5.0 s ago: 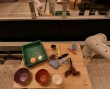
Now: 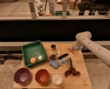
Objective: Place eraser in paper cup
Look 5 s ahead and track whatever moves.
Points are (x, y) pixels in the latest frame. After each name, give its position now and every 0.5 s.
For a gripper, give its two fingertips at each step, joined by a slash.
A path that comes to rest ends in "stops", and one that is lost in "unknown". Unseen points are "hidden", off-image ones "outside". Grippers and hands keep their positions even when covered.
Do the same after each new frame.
robot gripper: (72, 50)/(75, 56) (71, 49)/(75, 55) (71, 49)/(75, 54) (71, 50)/(74, 54) (72, 53)/(75, 53) (71, 52)/(75, 54) (69, 49)/(74, 55) (69, 51)/(74, 57) (69, 55)/(74, 59) (69, 58)/(73, 61) (69, 62)/(73, 63)

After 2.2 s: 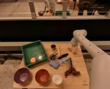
black whiteboard eraser: (70, 63) (70, 63) (70, 63) (70, 63) (70, 63) (70, 63) (69, 64) (69, 65) (68, 65) (67, 66) (66, 67)
robot gripper: (72, 54)/(76, 53) (70, 51)/(75, 54) (69, 49)/(74, 56) (69, 53)/(74, 58) (69, 56)/(73, 60) (69, 60)/(73, 61) (68, 62)/(73, 63) (67, 63)/(72, 64) (66, 64)/(71, 64) (65, 65)/(70, 65) (64, 66)/(69, 66)

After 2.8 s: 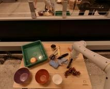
black whiteboard eraser: (70, 63) (69, 64) (68, 65) (67, 66) (66, 67) (65, 68) (65, 68) (64, 69) (63, 70) (62, 71) (61, 72)
robot gripper: (69, 62)/(73, 63) (68, 63)/(72, 63) (67, 63)/(71, 64) (66, 64)/(70, 65) (65, 65)/(69, 66) (64, 66)/(68, 66) (63, 67)/(67, 67) (62, 68)/(66, 68) (61, 69)/(65, 69) (60, 70)/(65, 70) (59, 70)/(64, 70)

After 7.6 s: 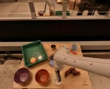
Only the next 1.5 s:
robot gripper: (55, 74)/(60, 74) (55, 74)/(60, 74) (55, 74)/(60, 73) (52, 72)/(62, 73)

